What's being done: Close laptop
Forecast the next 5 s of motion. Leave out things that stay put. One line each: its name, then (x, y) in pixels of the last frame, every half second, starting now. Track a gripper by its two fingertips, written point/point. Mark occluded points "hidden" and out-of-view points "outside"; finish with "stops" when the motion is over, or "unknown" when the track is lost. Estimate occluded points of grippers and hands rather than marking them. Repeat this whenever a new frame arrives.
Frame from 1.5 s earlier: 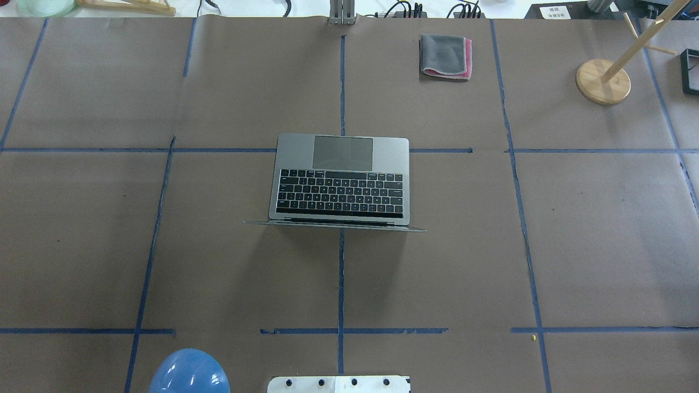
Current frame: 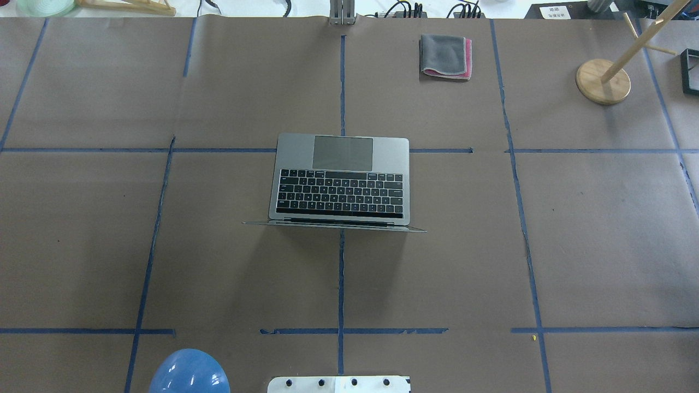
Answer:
robot's left gripper: outside (5, 158)/(41, 170) (102, 217)/(132, 225) (160, 246)/(186, 257) (230, 269)/(257, 276) (271, 272)/(273, 273) (275, 257)/(275, 257) (267, 225)/(268, 225) (260, 208)/(260, 208) (263, 198)/(263, 198) (266, 175)/(266, 175)
robot's right gripper: outside (622, 193)/(653, 195) (544, 234)/(574, 236) (474, 278)/(506, 279) (426, 290)/(452, 292) (413, 271)/(415, 272) (411, 261)/(411, 261) (401, 246)/(401, 246) (399, 217)/(399, 217) (396, 190)/(396, 190) (393, 173)/(393, 173)

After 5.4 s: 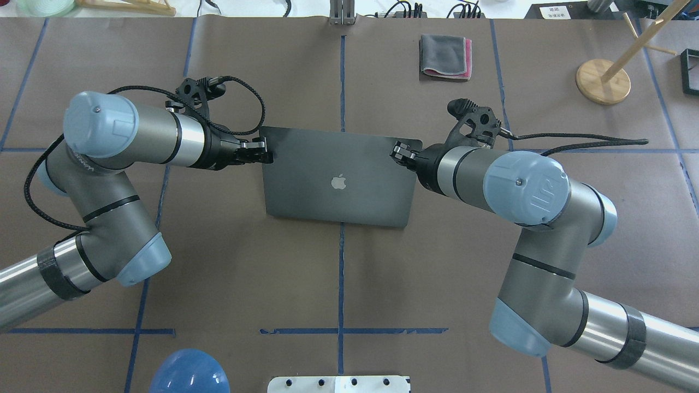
robot's left gripper: (270, 159)/(270, 159) (275, 152)/(276, 152) (277, 156)/(277, 156) (263, 161)/(275, 159) (200, 157)/(236, 156) (114, 144)/(157, 150) outside/(4, 141) outside outside outside outside
robot's right gripper: (400, 160)/(400, 160) (400, 160)/(400, 160) (403, 168)/(403, 168) (399, 167)/(418, 177) (422, 166)/(462, 176) (487, 157)/(529, 159) (606, 154)/(647, 147) outside outside stops

